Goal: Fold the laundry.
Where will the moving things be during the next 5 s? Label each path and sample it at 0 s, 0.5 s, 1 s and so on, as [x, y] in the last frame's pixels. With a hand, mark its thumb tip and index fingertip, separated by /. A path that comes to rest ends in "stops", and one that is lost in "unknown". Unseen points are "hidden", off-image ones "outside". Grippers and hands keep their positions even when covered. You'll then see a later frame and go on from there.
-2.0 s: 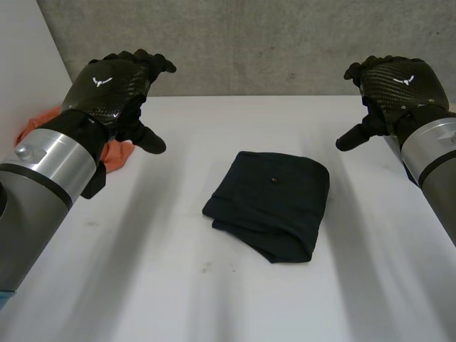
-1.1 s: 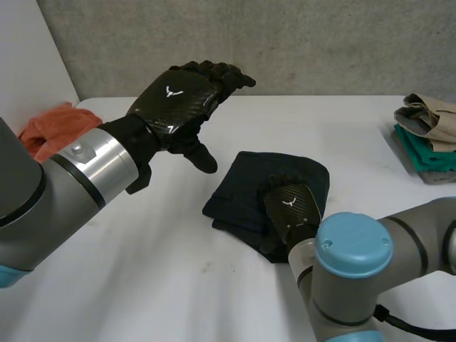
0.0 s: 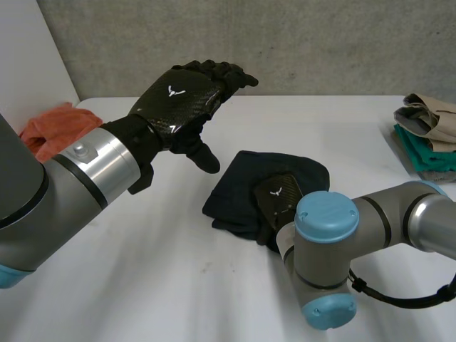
black folded garment: [269, 199] [303, 173] [395, 74] [437, 84] [440, 101] [444, 98] [439, 105] [434, 110] stops
orange towel: [73, 143] [73, 143] [73, 143] [73, 143] [73, 143] [73, 143] [73, 143] [73, 143] [73, 143] [73, 143] [207, 186]
left robot hand: [217, 170]/[256, 83] [217, 170]/[256, 83] [216, 168]/[255, 81] [211, 176]/[248, 91] [220, 177]/[260, 88] [224, 174]/[264, 83] [223, 169]/[264, 78] [172, 112]/[183, 25] [78, 151]/[95, 98] [83, 162]/[96, 144] [262, 178]/[272, 160]
right robot hand: [261, 242]/[254, 203] [292, 190]/[286, 163] outside outside outside outside outside outside [296, 218]/[276, 154] [303, 223]/[285, 160] [341, 191]/[333, 128]

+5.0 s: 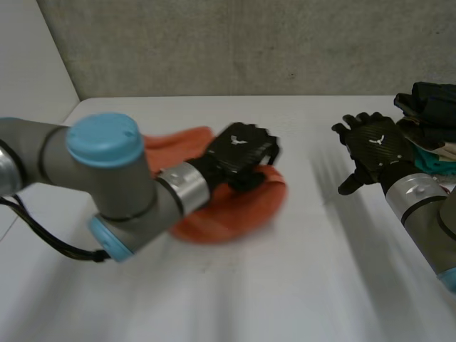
orange towel: [207, 186] [247, 214] [246, 213] [236, 206] [210, 186] [184, 165] [202, 165] [258, 181] [248, 172] [239, 166] [257, 203]
left robot hand: [262, 178]/[272, 160] [229, 148]/[259, 70] [140, 187]/[164, 152] [144, 163]/[159, 145] [120, 100]/[137, 87] [96, 38]/[114, 28] [109, 46]/[122, 37] [151, 103]/[155, 91] [146, 76]/[151, 65] [143, 78]/[148, 66] [145, 157]/[153, 145]
right robot hand: [341, 191]/[333, 128] [353, 197]/[348, 135] [303, 265]/[291, 209] [291, 250]/[288, 216] [259, 245]/[256, 201] [228, 240]/[224, 186] [233, 217]/[230, 176] [297, 226]/[284, 177] [341, 183]/[324, 140] [357, 183]/[347, 162] [380, 168]/[370, 142]

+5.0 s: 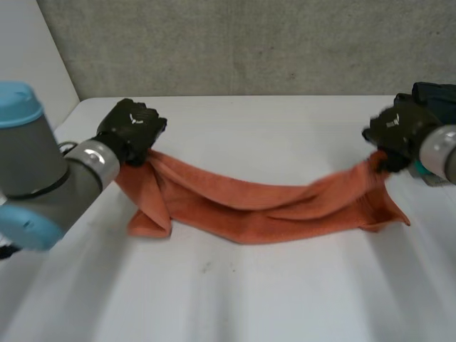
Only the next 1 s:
orange towel: [257, 203] [224, 18] [240, 171]
left robot hand: [145, 157]/[153, 145] [82, 6]/[85, 0] [136, 177]/[144, 160]
right robot hand: [380, 168]/[370, 142] [390, 38]/[380, 11] [359, 242]/[333, 191]

